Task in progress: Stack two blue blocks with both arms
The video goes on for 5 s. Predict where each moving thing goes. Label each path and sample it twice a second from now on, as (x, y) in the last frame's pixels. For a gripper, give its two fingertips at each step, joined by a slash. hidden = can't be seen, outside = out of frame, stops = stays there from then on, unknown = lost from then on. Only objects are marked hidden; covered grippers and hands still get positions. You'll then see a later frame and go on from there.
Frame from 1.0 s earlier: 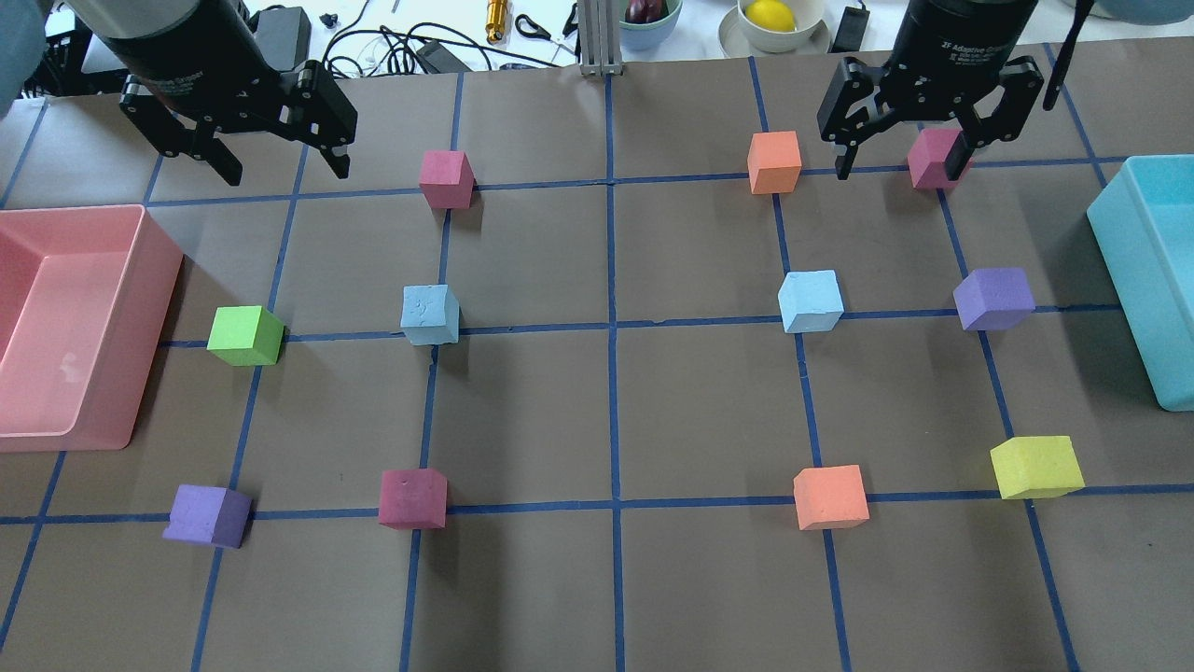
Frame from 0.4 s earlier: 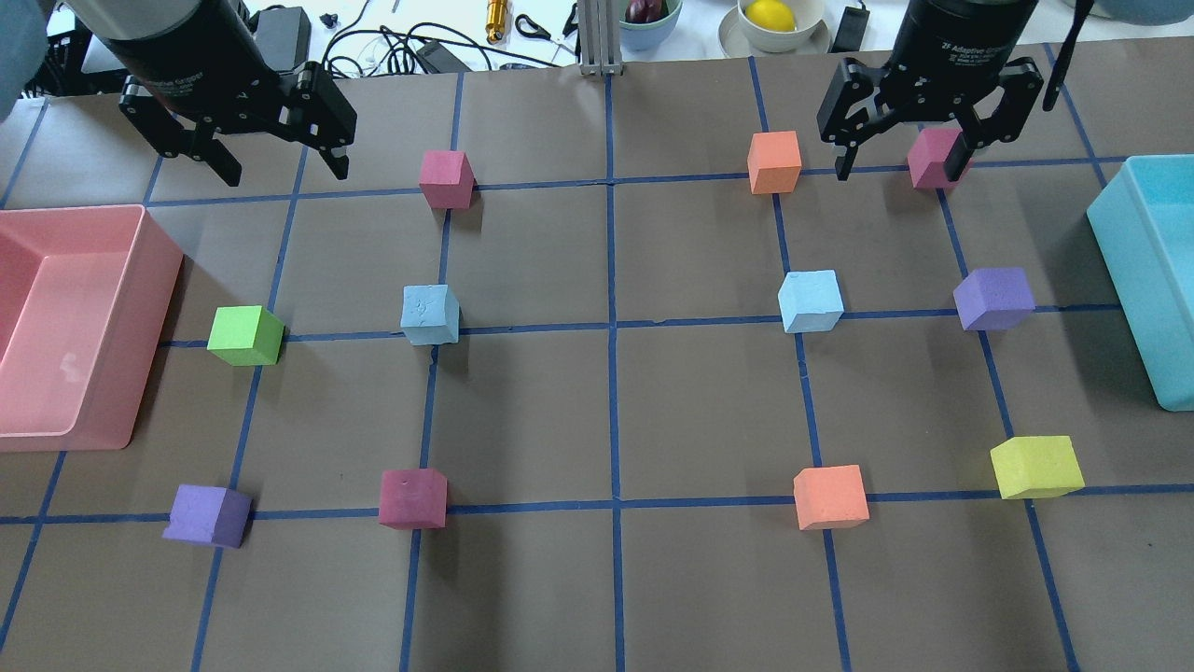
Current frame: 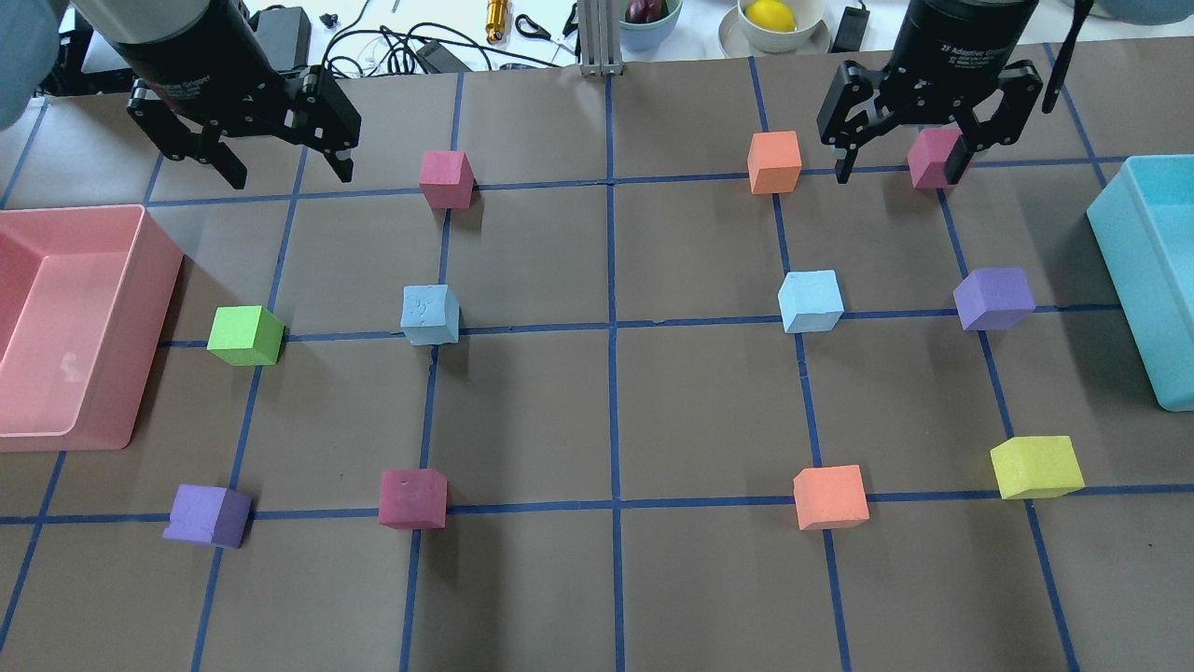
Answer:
light blue block: (431, 314) (431, 314) (431, 314) (431, 314) (431, 314) (433, 315) (435, 312) (434, 299) (433, 287) (430, 266) (431, 250)
light blue block: (810, 301) (810, 301) (810, 301) (810, 301) (807, 296) (793, 268) (765, 246) (696, 243) (627, 240) (613, 240) (614, 241)
robot's left gripper: (250, 183)/(348, 175) (309, 205)/(392, 198) (352, 247)/(424, 241) (382, 281)/(448, 276) (403, 305)/(466, 301) (405, 317)/(468, 313) (416, 324)/(460, 321) (420, 320)/(454, 317) (417, 300)/(452, 297) (414, 272)/(449, 268) (413, 258)/(448, 255)
robot's right gripper: (844, 177)/(944, 178) (828, 184)/(920, 185) (795, 218)/(870, 218) (782, 288)/(849, 280) (779, 305)/(843, 298) (788, 297)/(827, 293) (743, 236)/(783, 237) (631, 217)/(670, 222) (597, 236)/(635, 241) (594, 239)/(634, 243) (588, 219)/(651, 226)

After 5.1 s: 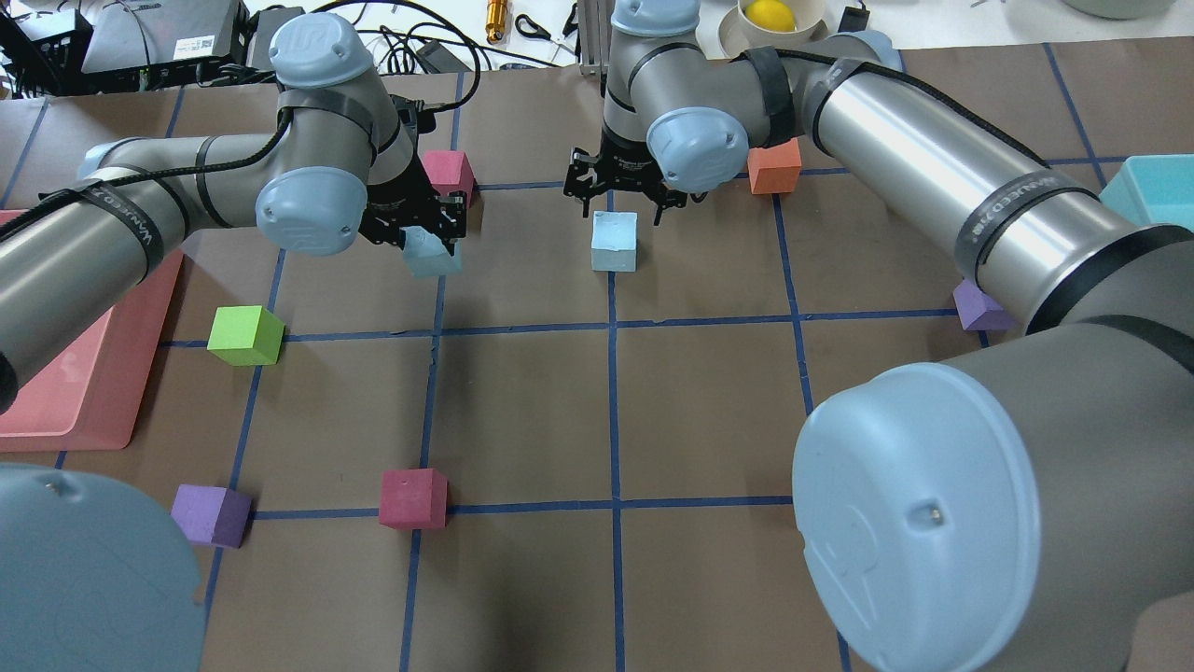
light blue block: (431, 248) (479, 219) (562, 200) (606, 213) stops
robot's left gripper: (414, 256)/(450, 252) (461, 225)/(498, 221) (545, 198)/(581, 192) (589, 219)/(624, 213) (594, 224)/(629, 219) (595, 230)/(631, 225) (578, 211)/(644, 201) (473, 165)/(546, 156) (310, 162)/(398, 155) (251, 195)/(349, 188) (252, 195)/(350, 188)
robot's right gripper: (592, 213)/(656, 220) (680, 175)/(753, 179) (805, 184)/(891, 186) (833, 190)/(926, 188) (839, 209)/(936, 208) (842, 256)/(940, 253) (858, 250)/(958, 245) (846, 233)/(947, 232) stops

